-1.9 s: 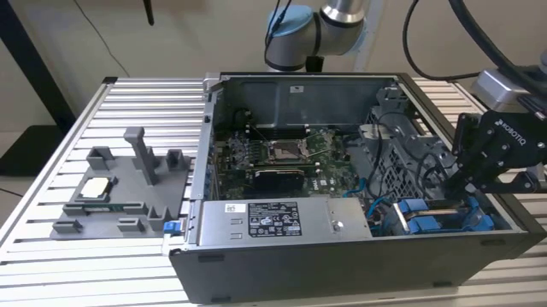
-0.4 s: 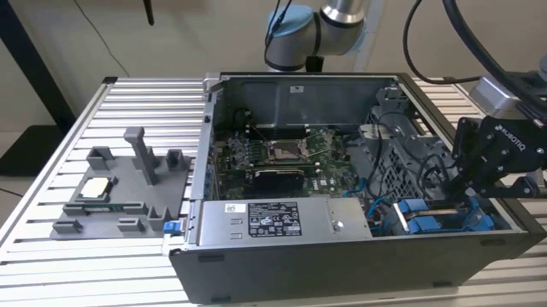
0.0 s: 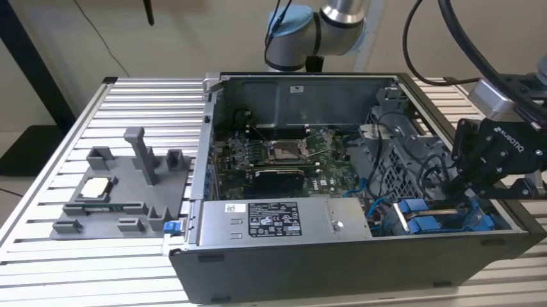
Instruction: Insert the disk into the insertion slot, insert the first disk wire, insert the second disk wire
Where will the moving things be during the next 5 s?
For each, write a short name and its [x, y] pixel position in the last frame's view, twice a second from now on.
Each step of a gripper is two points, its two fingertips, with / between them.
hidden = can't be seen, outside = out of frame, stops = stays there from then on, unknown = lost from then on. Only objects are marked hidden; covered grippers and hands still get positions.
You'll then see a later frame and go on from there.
black disk wire with connector: [448, 174] [448, 175] [448, 175] [448, 176] [451, 171] [454, 166] stops
gripper: [451, 194]/[455, 200] [449, 197]/[453, 203] [449, 198]/[453, 203] [447, 195]/[454, 206] [453, 188]/[460, 198] [457, 182]/[465, 192] [463, 175]/[471, 186] [465, 172]/[473, 182] stops

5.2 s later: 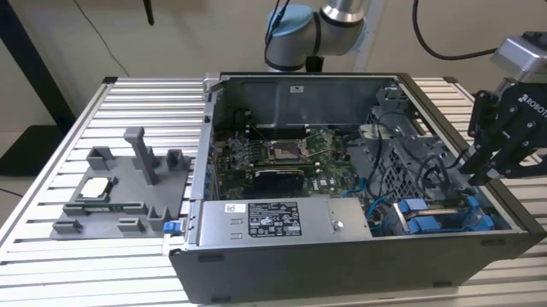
gripper: [467, 172]/[476, 183] [467, 172]/[476, 183] [469, 172]/[477, 182] [471, 169]/[480, 180] [471, 165]/[480, 175] [467, 160]/[475, 169] [466, 156]/[474, 166] [470, 156]/[478, 165] [472, 155]/[480, 165] [473, 154]/[481, 164] [476, 154]/[485, 164]

